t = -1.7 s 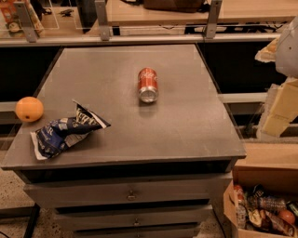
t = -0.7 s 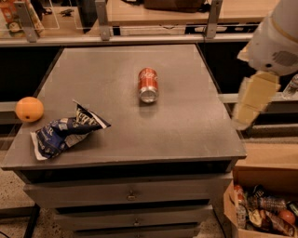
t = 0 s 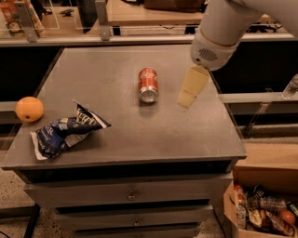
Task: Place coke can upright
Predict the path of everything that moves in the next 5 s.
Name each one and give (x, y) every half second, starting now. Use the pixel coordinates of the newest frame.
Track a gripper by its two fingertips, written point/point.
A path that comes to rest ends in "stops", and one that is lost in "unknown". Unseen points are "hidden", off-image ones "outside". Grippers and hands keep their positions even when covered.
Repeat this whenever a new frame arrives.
robot gripper: (182, 107)/(201, 51) (169, 102)/(191, 50) (158, 97)/(184, 50) (146, 91)/(183, 52) (139, 85)/(186, 55) (135, 82)/(187, 60) (132, 83)/(186, 66) (130, 84)/(184, 70) (128, 85)/(181, 71) (129, 86)/(176, 73) (132, 87)/(166, 76)

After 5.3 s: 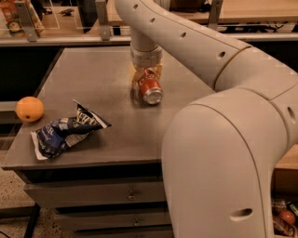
red coke can: (150, 86) (153, 86) (154, 83) (154, 76) (154, 73) (156, 77) (164, 88) (172, 88) (174, 86) (172, 82) (170, 75)
robot gripper: (134, 87)/(159, 78) (139, 86)/(162, 77) (140, 83)/(162, 74) (139, 78)/(161, 66) (139, 74)/(161, 63) (140, 77)/(162, 66) (144, 85)/(165, 74) (152, 82)/(169, 71) (153, 79)/(169, 68) (151, 75)/(167, 64) (149, 65)/(164, 54)

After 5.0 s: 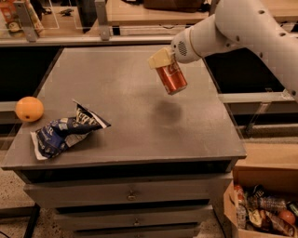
red coke can: (170, 75) (169, 74) (169, 72) (171, 69) (176, 65) (178, 65) (180, 64) (183, 69) (183, 71) (181, 72) (180, 72)
robot gripper: (149, 65)/(164, 54) (148, 65)/(164, 54) (149, 62)/(163, 51) (152, 57)/(165, 46) (158, 52)/(169, 40) (162, 53)/(172, 40) (166, 54)/(174, 40) (170, 60)/(177, 46) (171, 63)/(177, 48) (169, 63)/(176, 49) (169, 68)/(179, 46)

